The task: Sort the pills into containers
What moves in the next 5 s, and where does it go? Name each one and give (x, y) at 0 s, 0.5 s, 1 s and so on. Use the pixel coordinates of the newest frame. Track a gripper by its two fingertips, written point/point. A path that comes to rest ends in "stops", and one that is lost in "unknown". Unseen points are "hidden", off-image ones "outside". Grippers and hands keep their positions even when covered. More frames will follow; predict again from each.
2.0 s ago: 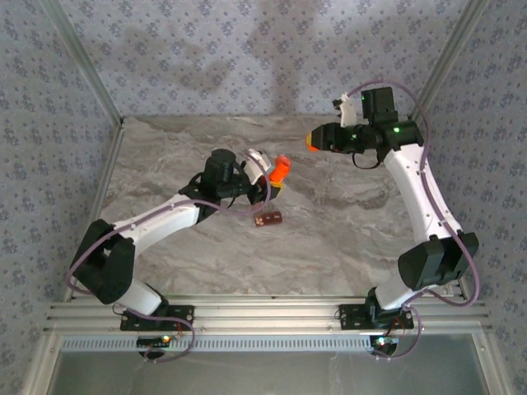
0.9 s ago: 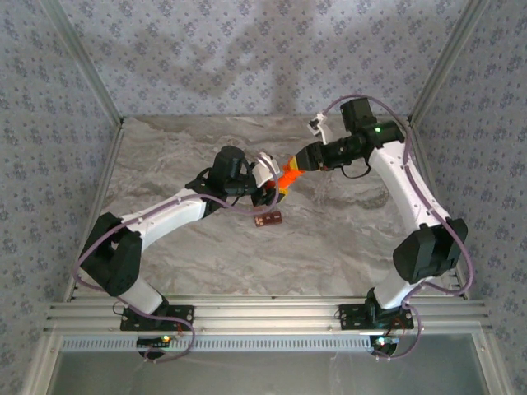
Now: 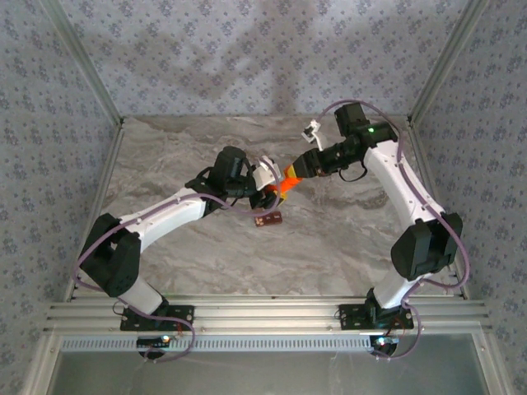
orange pill bottle: (284, 184) (282, 189) (276, 188) (279, 177) (281, 170) (283, 164) (285, 158) (287, 157) stops
orange bottle cap: (292, 174) (291, 179) (286, 178) (286, 166) (287, 158) (288, 151) (289, 145) (292, 142) stops
robot's left gripper: (280, 181)/(285, 195) (276, 186)/(281, 200) (270, 184)/(276, 197) (270, 174)/(279, 187) (277, 160)/(286, 172) (278, 154)/(288, 167) (285, 156)/(294, 169) (293, 157)/(300, 169) stops
robot's right gripper: (291, 175)/(298, 174) (286, 180)/(293, 180) (279, 177)/(287, 179) (277, 165)/(287, 170) (277, 152)/(291, 160) (290, 133)/(306, 144) (308, 136)/(323, 135) (296, 144)/(307, 138) (291, 146)/(301, 139) (291, 143)/(298, 138) (285, 142)/(295, 139)

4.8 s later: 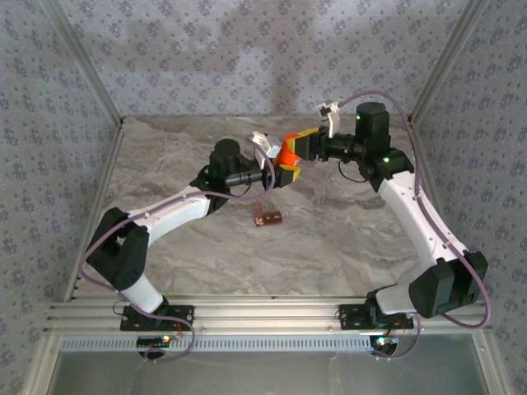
robot's right gripper: (289, 143)/(296, 138) (280, 138)/(292, 137) (278, 139)/(296, 138) (297, 135)/(311, 131) (293, 143)/(302, 137) (285, 146)/(293, 140) (286, 147)/(293, 142) (280, 144)/(291, 143) (278, 140)/(296, 142) (300, 138)/(315, 135) (296, 143)/(308, 137)

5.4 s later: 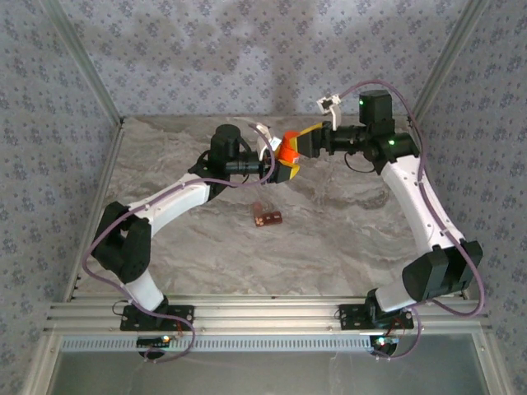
robot's right gripper: (290, 142)/(301, 136) (290, 143)/(296, 139) (281, 142)/(291, 141) (281, 139)/(300, 140) (309, 143)/(320, 137) (296, 143)/(304, 138) (292, 145)/(299, 141) (290, 146)/(297, 142) (280, 142)/(291, 141) (289, 145)/(306, 143) (299, 138)/(309, 131)

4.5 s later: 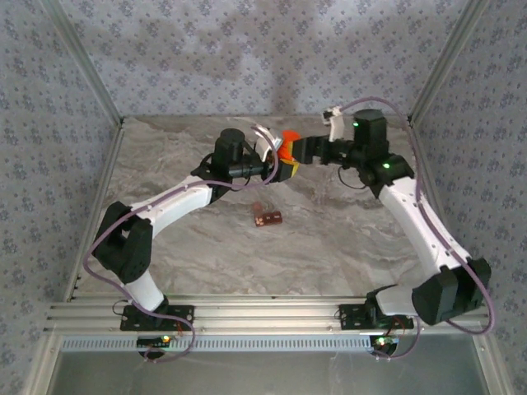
robot's right gripper: (289, 145)/(307, 143) (299, 138)/(308, 132) (289, 141)/(297, 134) (288, 140)/(294, 136) (279, 138)/(290, 136) (284, 143)/(302, 138) (303, 136)/(312, 129) (288, 138)/(296, 131) (284, 141)/(290, 136) (284, 141)/(291, 138) (279, 137)/(290, 136)

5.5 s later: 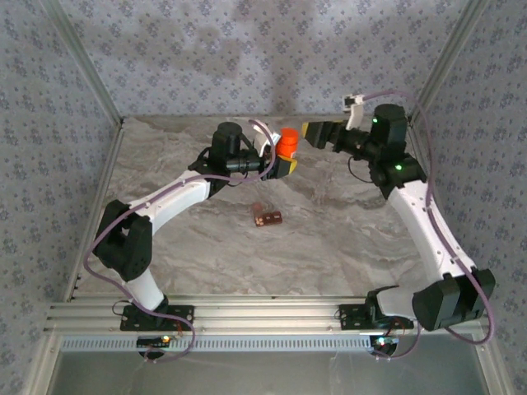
robot's right gripper: (303, 126)/(319, 126) (302, 132)/(312, 127) (289, 142)/(296, 136) (288, 142)/(294, 138) (281, 141)/(292, 140) (291, 141)/(307, 139) (303, 140)/(313, 135) (292, 142)/(300, 137) (289, 144)/(295, 141) (281, 142)/(291, 140) (304, 146)/(317, 141)

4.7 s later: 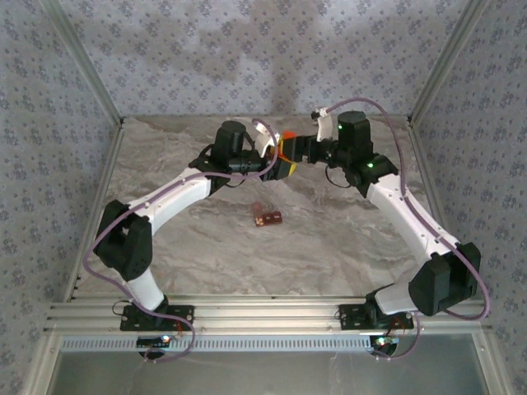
robot's right gripper: (281, 144)/(297, 141) (305, 143)/(314, 137) (291, 141)/(298, 136) (288, 143)/(293, 140) (281, 140)/(291, 139) (295, 144)/(310, 142) (298, 141)/(306, 136) (292, 143)/(297, 139) (286, 144)/(293, 141) (281, 141)/(295, 140) (304, 136)/(315, 130)

